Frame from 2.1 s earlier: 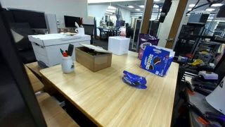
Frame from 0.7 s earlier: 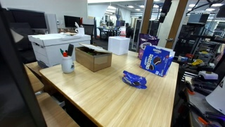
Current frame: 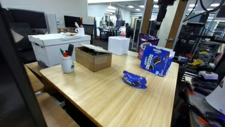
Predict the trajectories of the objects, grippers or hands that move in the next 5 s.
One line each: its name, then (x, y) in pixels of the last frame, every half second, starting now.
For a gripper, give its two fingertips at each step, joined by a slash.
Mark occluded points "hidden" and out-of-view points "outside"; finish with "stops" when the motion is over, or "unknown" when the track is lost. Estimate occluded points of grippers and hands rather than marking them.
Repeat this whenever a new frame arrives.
gripper: (157, 29)/(156, 30) (156, 36)/(151, 39) (155, 38)/(151, 41) (154, 40)/(151, 44) (151, 48)/(149, 53) (150, 51)/(148, 57) (149, 55)/(148, 62) (147, 62)/(147, 70) (145, 67)/(144, 75) (144, 70)/(144, 78) (144, 74)/(144, 78)

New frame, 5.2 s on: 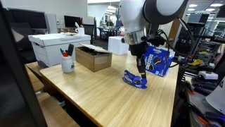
gripper: (144, 75)/(144, 78) (144, 75)/(144, 79) (144, 75)/(145, 82) (143, 77)/(144, 85) (143, 79)/(143, 83) (142, 77)/(142, 78) (146, 62)/(146, 63) (148, 56)/(148, 58) (147, 62)/(147, 68) (145, 69)/(146, 79) (144, 71)/(145, 81)

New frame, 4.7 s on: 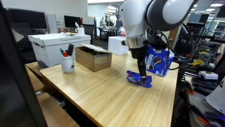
blue snack packet: (139, 79) (139, 79) (139, 79) (139, 78) (138, 76) (137, 74) (138, 68) (140, 62) (142, 56) (149, 62) (150, 80)
gripper: (143, 70)/(144, 80) (144, 73)/(145, 83) (144, 75)/(145, 83) (144, 77)/(144, 81) (143, 77)/(143, 79) (142, 74)/(142, 75) (142, 68)/(143, 69) (146, 62)/(146, 63) (150, 56)/(150, 58) (155, 51)/(155, 53) (158, 47)/(158, 49)

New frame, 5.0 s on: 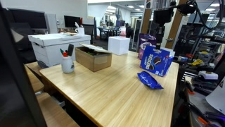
blue snack packet: (150, 80) (150, 80) (150, 80) (150, 80) (150, 81) (150, 81) (149, 80) (148, 74) (153, 60) (160, 46) (165, 34)
gripper: (158, 47)/(158, 49) (158, 55)/(158, 61) (156, 65)/(155, 75) (154, 71)/(152, 82) (154, 74)/(150, 84) (152, 77)/(150, 84) (151, 78)/(150, 81) (149, 74)/(149, 75) (152, 54)/(152, 54) (162, 35)/(162, 36) (167, 33)/(167, 33)

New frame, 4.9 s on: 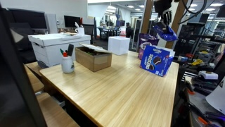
blue snack packet: (165, 33) (166, 39) (166, 46) (164, 51) (162, 54) (160, 55) (159, 56) (159, 56) (159, 56) hidden (159, 64)
gripper: (167, 32)/(166, 33) (169, 39)/(168, 40) (167, 45)/(167, 46) (164, 50)/(164, 50) (163, 52)/(162, 52) (162, 51)/(160, 54) (162, 52)/(160, 55) (162, 52)/(160, 55) (162, 52)/(160, 55) (163, 50)/(159, 55) (163, 48)/(157, 55)

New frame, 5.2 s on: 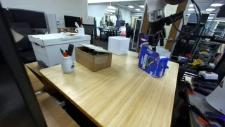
blue Oreo Cakesters box: (154, 61) (154, 61) (154, 61) (154, 61) (154, 61) (152, 61) (150, 61) (148, 62) (147, 62) stops
gripper: (162, 46)/(154, 51) (164, 42)/(155, 44) (168, 41)/(158, 42) (174, 45)/(163, 48) (175, 49)/(164, 53) (172, 51)/(162, 57) (169, 53)/(160, 58) (167, 55)/(157, 60) (164, 55)/(153, 59) (164, 53)/(152, 57) (163, 47)/(152, 51)

